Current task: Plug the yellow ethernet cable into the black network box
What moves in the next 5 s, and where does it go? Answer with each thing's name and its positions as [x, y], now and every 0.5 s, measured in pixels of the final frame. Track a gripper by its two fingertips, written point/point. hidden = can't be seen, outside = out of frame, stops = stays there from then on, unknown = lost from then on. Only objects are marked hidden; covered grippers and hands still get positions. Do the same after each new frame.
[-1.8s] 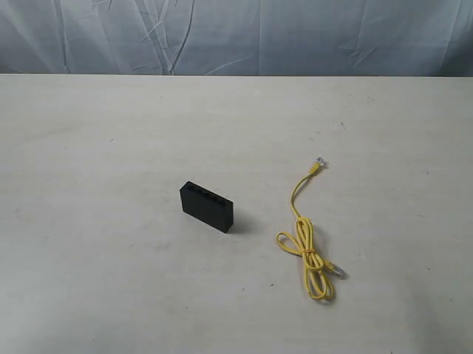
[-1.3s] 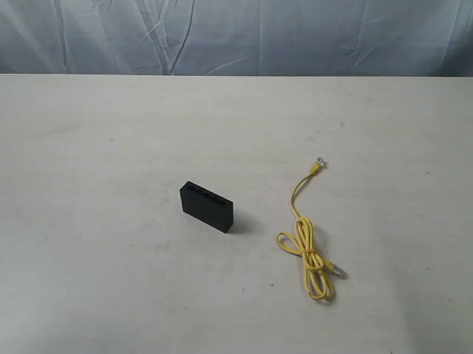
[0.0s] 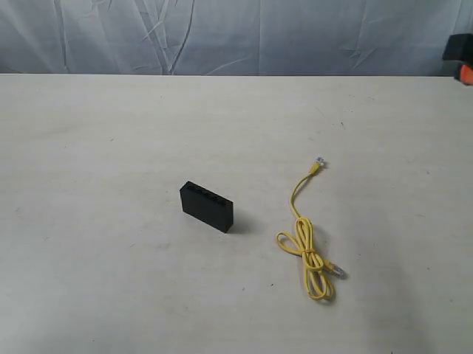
yellow ethernet cable: [308, 242] [308, 242] [308, 242] [308, 242] [315, 243] [345, 215] [372, 187] [367, 198] [362, 205] [354, 206] [356, 206]
robot's right gripper: [462, 73]/[463, 73] [360, 136]/[360, 136] [290, 163]/[301, 167] [279, 177]/[318, 191] [280, 184]/[316, 196] [326, 180]/[327, 180] [310, 170]/[311, 169] [316, 179]/[317, 177] [303, 202]/[304, 201] [289, 209]/[290, 207] [312, 194]/[313, 193]

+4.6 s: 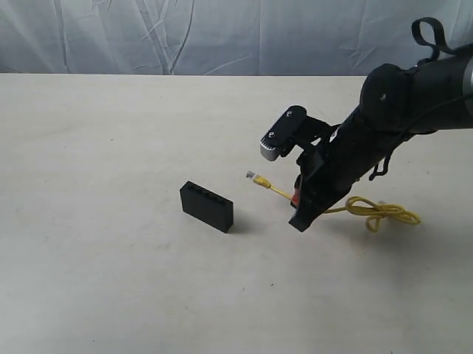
yellow ethernet cable: [353, 206] [357, 205] [361, 204] [366, 203] [368, 206] [369, 209] [369, 208] [368, 207] [367, 206] [366, 206] [364, 208]
black network box: [207, 206] [207, 206] [207, 206] [207, 206] [207, 206] [207, 205] [205, 198] [203, 191] [202, 185] stops
robot's left gripper: outside outside [96, 134]/[96, 134] [167, 164]/[166, 165] [184, 178]/[175, 203] [196, 189]/[190, 208] [186, 150]/[184, 168] [178, 174]/[178, 192] [178, 173]/[179, 207] [179, 136]/[187, 173] [169, 155]/[170, 156]
robot's right gripper: [295, 206]/[296, 204] [311, 194]/[312, 193] [311, 193]/[312, 192] [311, 193]/[312, 192] [311, 204]/[312, 203] [311, 204]/[312, 203] [311, 203]/[312, 202] [309, 200]/[310, 199] stops

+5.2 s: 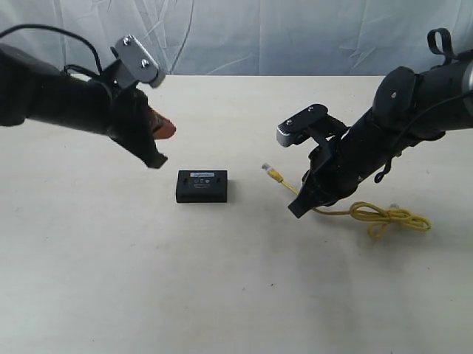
yellow ethernet cable: [362, 209] [354, 217] [354, 212] [356, 201] [351, 205] [342, 212] [336, 215] [331, 214] stops
black network box: [202, 186] [202, 186] [206, 191] [214, 199] stops
robot's left gripper: [172, 132]/[172, 133] [185, 151]/[186, 151] [196, 178]/[196, 179] [189, 192]/[190, 192] [171, 182]/[171, 182] [186, 184]/[186, 184] [194, 201]/[194, 201] [191, 199]/[191, 199] [184, 192]/[184, 192] [191, 193]/[191, 193] [193, 194]/[193, 194]
robot's right gripper: [304, 202]/[305, 201] [294, 212]/[295, 211] [292, 213]/[293, 212] [301, 205]/[302, 203] [293, 211]/[294, 209] [287, 225]/[287, 223] [284, 224]/[284, 223] [282, 222]/[283, 220] [281, 228]/[282, 226] stops

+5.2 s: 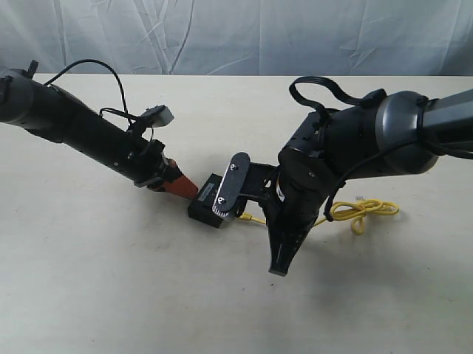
yellow ethernet cable: [330, 214] [330, 214] [331, 218] [331, 219] [329, 219] [326, 221] [324, 219] [323, 220] [326, 223] [326, 224] [321, 224]
robot's right gripper: [281, 228]/[282, 226] [281, 228]/[281, 226] [283, 235]/[283, 234] [279, 229]/[279, 227] [280, 234]/[280, 232] [275, 235]/[276, 233] [275, 233]/[275, 231] [273, 232]/[273, 230] [276, 234]/[276, 233] [272, 230]/[273, 229] [265, 230]/[266, 228]

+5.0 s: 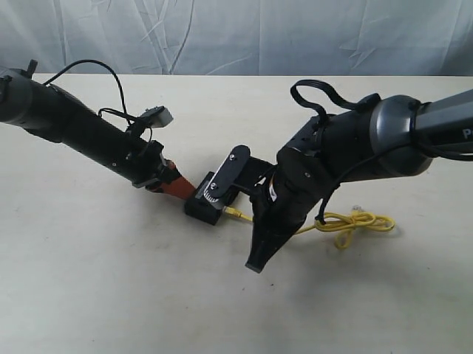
robot's left gripper: [192, 197]/[193, 197] [192, 196]/[192, 196] [193, 197]/[193, 197] [189, 200]/[189, 200] [119, 133]/[120, 133] [16, 80]/[17, 80] outside stops
robot's right gripper: [265, 230]/[266, 228] [263, 229]/[264, 228] [253, 238]/[266, 213] [261, 202]/[264, 197] [332, 150]/[332, 149] [428, 140]/[429, 140] outside outside outside outside outside

